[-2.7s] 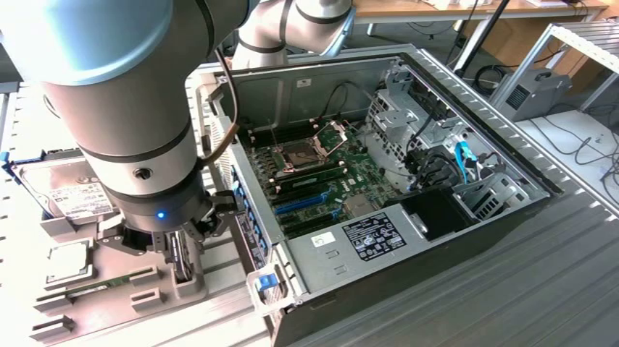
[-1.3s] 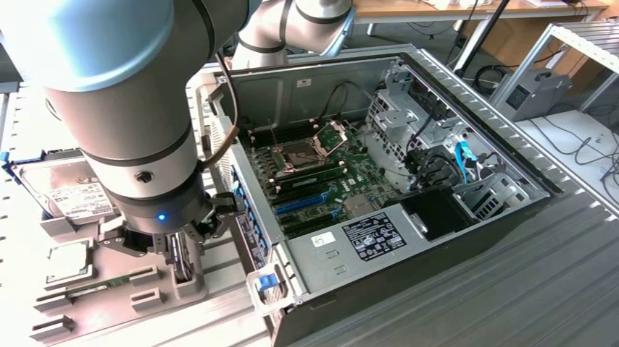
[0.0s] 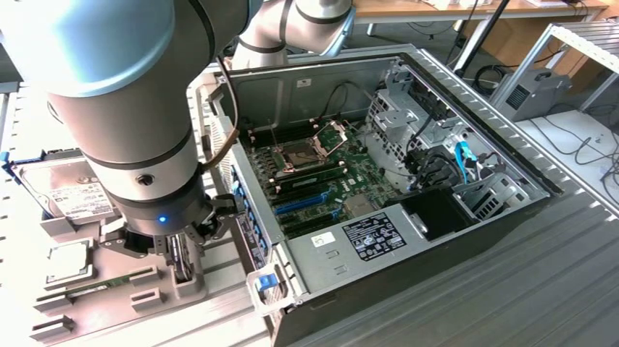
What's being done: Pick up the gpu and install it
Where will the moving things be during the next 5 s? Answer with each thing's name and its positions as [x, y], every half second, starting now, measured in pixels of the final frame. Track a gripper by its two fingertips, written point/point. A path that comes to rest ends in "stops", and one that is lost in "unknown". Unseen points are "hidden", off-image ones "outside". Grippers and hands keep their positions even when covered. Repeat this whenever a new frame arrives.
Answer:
black two-finger gripper: [170, 263]/[201, 254] [170, 264]/[202, 255] [170, 264]/[202, 255] [170, 263]/[202, 254] [166, 256]/[198, 248] [164, 250]/[196, 242] [162, 245]/[193, 237] [160, 240]/[190, 232] [158, 234]/[188, 227] stops

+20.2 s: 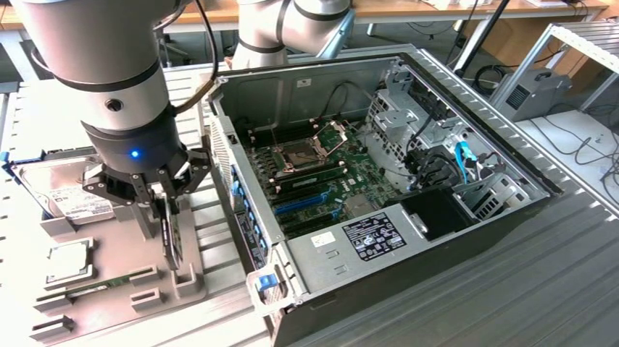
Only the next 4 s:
graphics card: [171, 232] [170, 231] [170, 231] [170, 230] [170, 229] [169, 228] [167, 224] [165, 219] [165, 218]
black two-finger gripper: [158, 217]/[174, 214] [157, 217]/[174, 214] [157, 216]/[173, 213] [156, 215]/[173, 212] [156, 213]/[173, 210] [155, 211]/[172, 209] [153, 206]/[170, 203] [151, 202]/[169, 199] [150, 200]/[168, 197]

